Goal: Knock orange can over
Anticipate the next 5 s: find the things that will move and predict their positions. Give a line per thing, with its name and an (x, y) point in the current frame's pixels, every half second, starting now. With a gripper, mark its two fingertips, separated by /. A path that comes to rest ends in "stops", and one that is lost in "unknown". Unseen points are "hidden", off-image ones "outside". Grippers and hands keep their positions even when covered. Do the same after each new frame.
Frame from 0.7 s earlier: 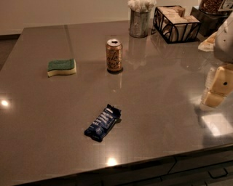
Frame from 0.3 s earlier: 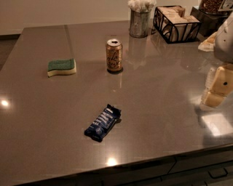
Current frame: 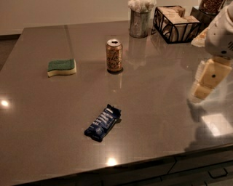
orange soda can: (114, 56) (114, 56) (114, 56) (114, 56) (114, 56) (114, 56) (113, 56) (113, 55) (116, 54) (119, 59) (117, 65)
robot gripper: (194, 101)/(197, 80) (164, 84)/(169, 65) (141, 70)/(148, 54) (123, 61)/(131, 46) (111, 58)/(121, 44) (104, 59)/(113, 44) (102, 58)/(109, 46) (104, 56)/(107, 46) (107, 57)/(109, 47) (109, 63)/(111, 52) (109, 70)/(110, 59)

